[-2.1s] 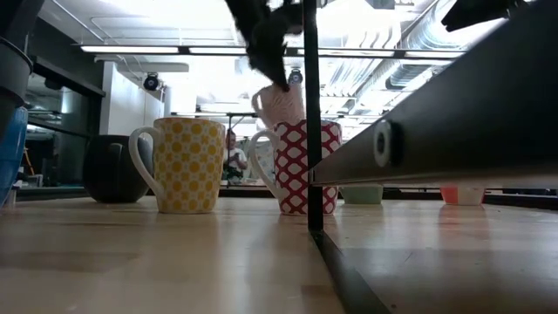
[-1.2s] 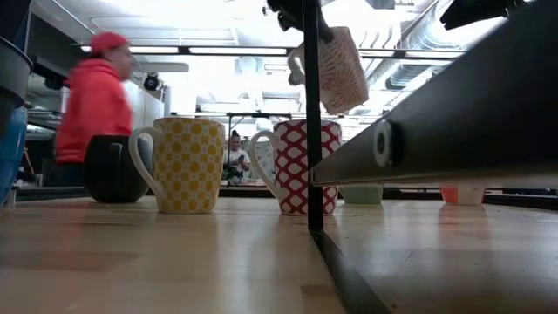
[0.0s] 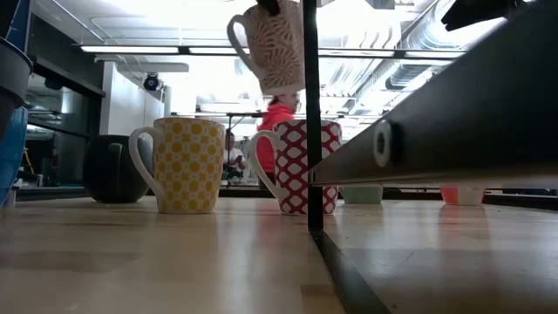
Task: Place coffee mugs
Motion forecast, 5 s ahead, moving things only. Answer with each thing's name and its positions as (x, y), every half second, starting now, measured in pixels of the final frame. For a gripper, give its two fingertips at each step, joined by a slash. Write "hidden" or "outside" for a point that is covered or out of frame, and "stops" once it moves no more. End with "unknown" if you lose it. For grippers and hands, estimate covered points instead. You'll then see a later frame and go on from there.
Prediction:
pink patterned mug: (274, 47) (263, 104) (257, 152) (273, 160) (289, 169) stops
left gripper: (276, 15)/(271, 13) (267, 76)/(263, 74) (263, 127)/(260, 124) (275, 134)/(271, 132) (288, 141)/(283, 139) (292, 140)/(287, 136) (279, 124)/(276, 120) (261, 104)/(260, 100) (245, 89)/(246, 86) (232, 83)/(234, 79) (220, 77)/(221, 73)
right gripper: (448, 31)/(441, 22) (446, 34)/(439, 25) (443, 35)/(436, 26) (438, 29)/(432, 19) (433, 23)/(427, 12) (433, 23)/(427, 12) (430, 42)/(423, 34) (425, 67)/(417, 61) (425, 91)/(416, 87) (433, 113)/(419, 110) (440, 135)/(423, 133)

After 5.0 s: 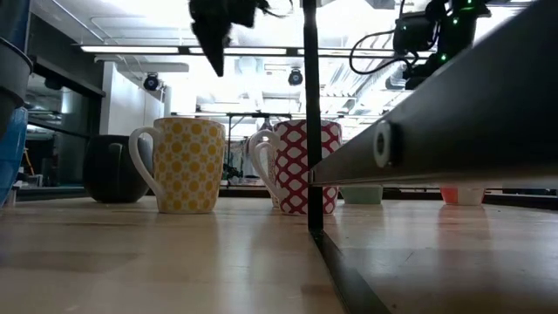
orange-red and white mug: (462, 176) (462, 176) (462, 176) hidden hidden (479, 38) (519, 20) hidden hidden hidden hidden
left gripper: (220, 77)/(221, 73) (189, 63)/(192, 59) (197, 65)/(201, 61) (202, 57)/(206, 53) stops
right gripper: (440, 135)/(423, 133) (456, 161)/(440, 159) (452, 166)/(445, 163) (446, 133)/(439, 130) (453, 76)/(448, 72) (473, 22)/(469, 17) (527, 2)/(522, 0) outside outside outside outside

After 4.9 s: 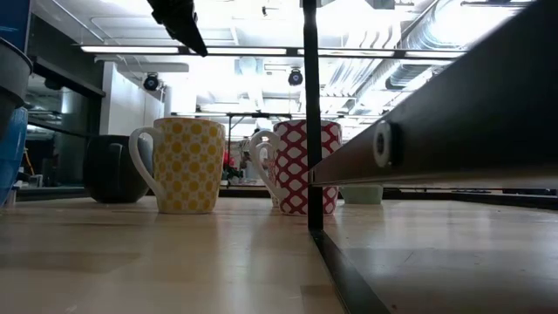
left gripper: (203, 57)/(207, 53) (203, 57)/(207, 53) (203, 57)/(207, 53) (203, 57)/(207, 53) (203, 57)/(207, 53) (199, 59)/(203, 55) (181, 69)/(185, 65) (162, 79)/(168, 75) (148, 104)/(155, 100) (135, 133)/(144, 130) (127, 155)/(137, 152)
right gripper: outside outside outside outside outside outside outside (426, 68)/(416, 70) (425, 83)/(415, 83) (424, 101)/(415, 100) (424, 112)/(414, 110)

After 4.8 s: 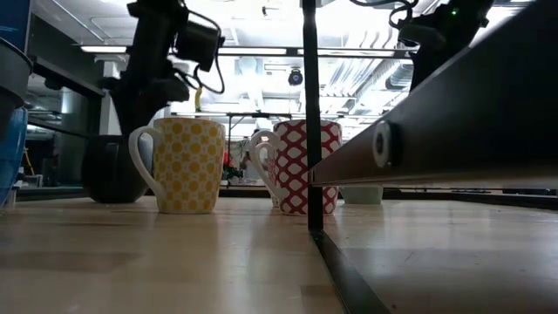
round black mug: (116, 169) (112, 169) (113, 169) (153, 163) (199, 140) (221, 150) (229, 155) (234, 155) (248, 158) (247, 171) (250, 171)
left gripper: (127, 150)/(137, 147) (127, 162)/(136, 158) (127, 165)/(135, 161) (162, 162)/(167, 159) (209, 140)/(213, 138) (231, 153)/(234, 150) (239, 156)/(242, 153) (244, 156)/(246, 152) (256, 158)/(258, 155) (256, 168)/(257, 164) (257, 159)/(259, 155)
right gripper: (424, 112)/(414, 110) (424, 113)/(414, 111) (424, 113)/(414, 112) (424, 113)/(414, 112) (412, 112)/(403, 110) (417, 113)/(407, 111) stops

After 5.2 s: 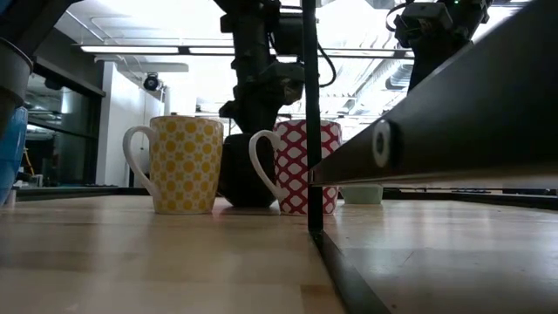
left gripper: (257, 155)/(259, 151) (251, 107)/(259, 102) (205, 62)/(208, 57) (84, 53)/(91, 50) (14, 89)/(32, 87) (0, 102)/(12, 102) (0, 110)/(10, 110) (0, 116)/(10, 115) (0, 127)/(9, 125) (0, 136)/(5, 134) (0, 134)/(7, 133)

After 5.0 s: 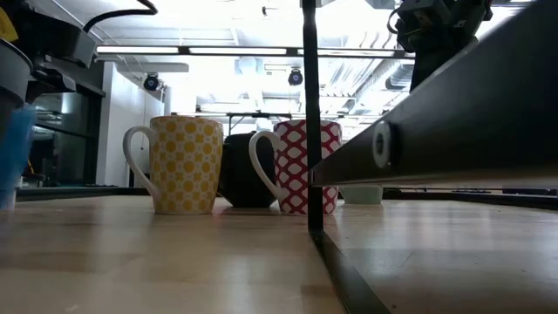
blue mug with white handle: (8, 156) (30, 145) (99, 104) (180, 56) (256, 36) (299, 32) (324, 19) (251, 35) (214, 33) (196, 68) (185, 88)
left gripper: (0, 134)/(7, 133) (29, 121)/(37, 119) (97, 79)/(104, 76) (175, 30)/(180, 27) (251, 3)/(255, 1) (295, 0)/(299, 0) outside outside outside outside (208, 43)/(214, 40)
right gripper: (420, 113)/(411, 112) (420, 113)/(411, 112) (419, 113)/(410, 112) (418, 113)/(409, 112) (432, 119)/(422, 117) (445, 129)/(435, 127) (445, 132)/(435, 130) (445, 130)/(435, 128) (445, 130)/(435, 128) (447, 124)/(438, 122) (449, 120)/(439, 119)

